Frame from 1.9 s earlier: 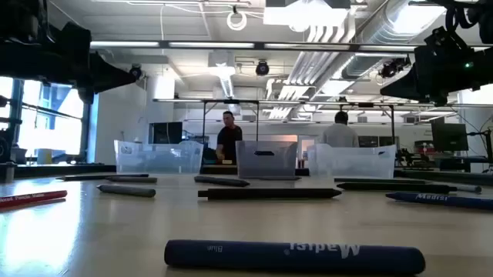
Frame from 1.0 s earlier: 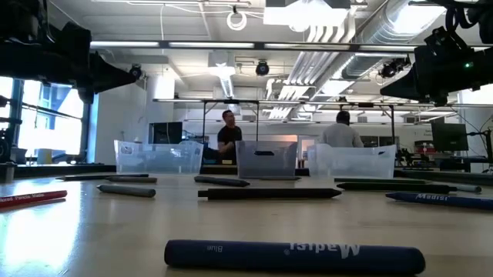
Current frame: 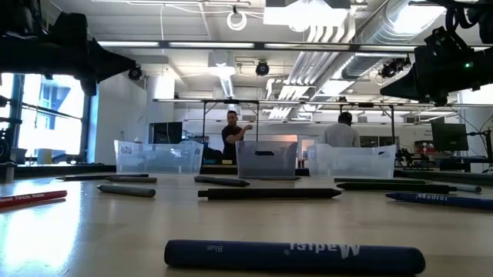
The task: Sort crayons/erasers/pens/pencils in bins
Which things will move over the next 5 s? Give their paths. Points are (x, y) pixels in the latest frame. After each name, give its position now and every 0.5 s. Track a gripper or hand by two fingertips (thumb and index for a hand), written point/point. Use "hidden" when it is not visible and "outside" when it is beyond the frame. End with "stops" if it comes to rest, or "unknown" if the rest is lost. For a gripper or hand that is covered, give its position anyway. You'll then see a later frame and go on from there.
brown crayon: (131, 179) (131, 179) (131, 179) (131, 179) (131, 179) (131, 179) (131, 179) (140, 170) (202, 121) (252, 96) (262, 124)
robot's left gripper: (134, 60)/(134, 60) (144, 58)/(144, 58) (153, 87)/(153, 87) (151, 95)/(151, 95) (148, 141)/(147, 141) (156, 170)/(150, 173) (151, 181)/(148, 182) (156, 171)/(156, 171) (221, 106)/(221, 106) (264, 70)/(264, 70) (265, 119)/(265, 119)

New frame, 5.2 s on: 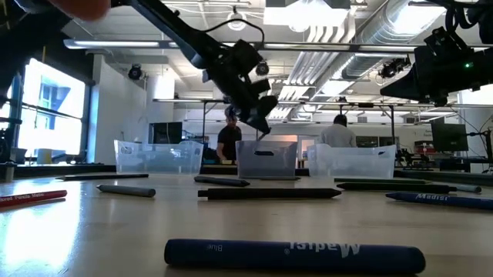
brown crayon: (262, 136) (261, 146) (259, 159) (260, 170) stops
human hand: (81, 0)/(96, 13) (90, 40)/(104, 64) (59, 103)/(75, 120) (50, 100)/(58, 118) outside outside outside outside outside outside outside
robot's left gripper: (265, 128)/(265, 128) (266, 136)/(266, 136) (259, 145)/(259, 145) (256, 148)/(258, 148) (255, 128)/(255, 128) (246, 95)/(246, 95) (210, 65)/(210, 65) (175, 67)/(175, 67) stops
robot's right gripper: (381, 93)/(381, 93) (381, 93)/(381, 93) (381, 93)/(381, 93) (381, 93)/(381, 93) (381, 93)/(381, 93) (381, 93)/(381, 93) (380, 92)/(380, 92) (378, 61)/(378, 61) (363, 73)/(363, 73) (357, 125)/(357, 125) (369, 171)/(369, 171)

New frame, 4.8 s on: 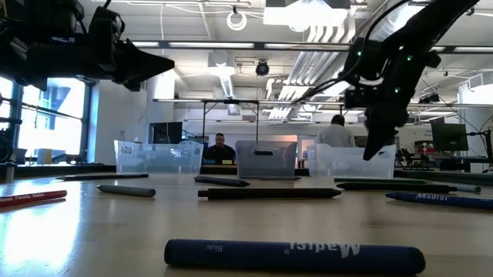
green colored pencil: (380, 182) (380, 182) (380, 182) (359, 151) (336, 119) (335, 139) (343, 153) (347, 164) (350, 171) (352, 175) (352, 175)
robot's left gripper: (175, 64)/(175, 64) (175, 64)/(175, 64) (175, 65)/(175, 65) (175, 65)/(175, 65) (175, 65)/(175, 65) (175, 67)/(175, 67) (175, 69)/(175, 69) (175, 70)/(175, 70) (175, 70)/(175, 70) (175, 86)/(175, 86) (179, 79)/(179, 79)
robot's right gripper: (366, 161)/(366, 161) (372, 182)/(371, 180) (370, 183)/(370, 183) (359, 163)/(359, 163) (326, 117)/(326, 117) (329, 135)/(330, 135) (339, 153)/(339, 153) (341, 165)/(341, 165) (341, 166)/(343, 164) (331, 121)/(332, 121) (335, 65)/(335, 65)

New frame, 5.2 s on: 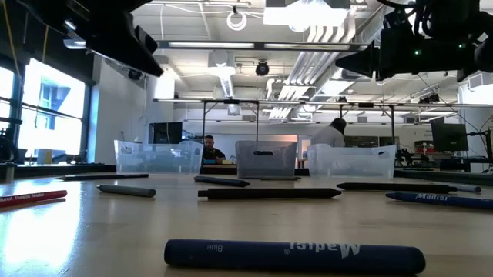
red colored pencil: (32, 199) (32, 199) (32, 198) (32, 198) (33, 198) (33, 197) (29, 195) (35, 194) (48, 194) (62, 194) (77, 199)
robot's left gripper: (161, 78)/(161, 78) (107, 105)/(97, 102) (27, 176)/(11, 172) (39, 193)/(29, 192) (37, 205)/(29, 207) (29, 206)/(21, 209) (28, 194)/(24, 196) (18, 201)/(14, 205) (26, 203)/(20, 205) (84, 192)/(83, 192) (144, 158)/(144, 158)

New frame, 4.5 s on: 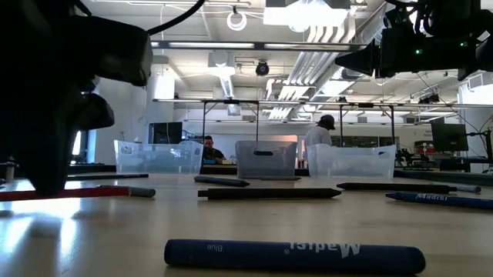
red colored pencil: (62, 194) (77, 199) (92, 204) (89, 204) (89, 204) (89, 204) (87, 205) (89, 199) (109, 186) (125, 176) (134, 173)
robot's left gripper: (84, 192)/(83, 192) (144, 158)/(144, 158) (138, 204)/(138, 204) (117, 156)/(108, 154) outside outside outside outside (27, 212)/(27, 212) (47, 216)/(47, 216) (53, 214)/(53, 214)
robot's right gripper: (335, 62)/(335, 62) (335, 72)/(335, 72) (335, 72)/(335, 72) (335, 72)/(335, 72) (335, 72)/(335, 72) (335, 72)/(335, 72) (335, 72)/(335, 72) (333, 66)/(333, 66) (335, 81)/(335, 81) (352, 86)/(335, 105) (290, 113)/(275, 131)

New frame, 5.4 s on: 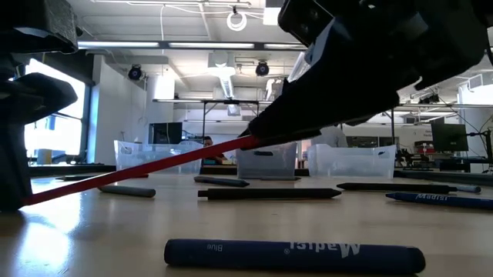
red colored pencil: (140, 170) (142, 169) (143, 169) (142, 169) (155, 165) (222, 154) (290, 142) (345, 136) (347, 152) (350, 169) (350, 172)
blue Madisi crayon: (294, 257) (294, 257) (294, 257) (294, 257) (294, 256) (292, 251) (290, 245) (288, 241) stops
robot's left gripper: (58, 211)/(58, 212) (63, 209)/(63, 209) (65, 208)/(65, 208) (65, 201)/(52, 208) (71, 116)/(46, 124) (79, 104)/(77, 104) (110, 109)/(110, 109) (154, 106)/(154, 106) (187, 122)/(187, 122) (200, 124)/(199, 124) (203, 126)/(203, 126)
robot's right gripper: (256, 133)/(243, 144) (250, 143)/(246, 146) (249, 146)/(248, 147) (250, 147)/(249, 148) (257, 110)/(257, 111) (338, 64)/(338, 64) (367, 97)/(368, 97) (369, 124)/(370, 124) (363, 131)/(364, 131) (366, 141)/(368, 140) (362, 129)/(366, 130)

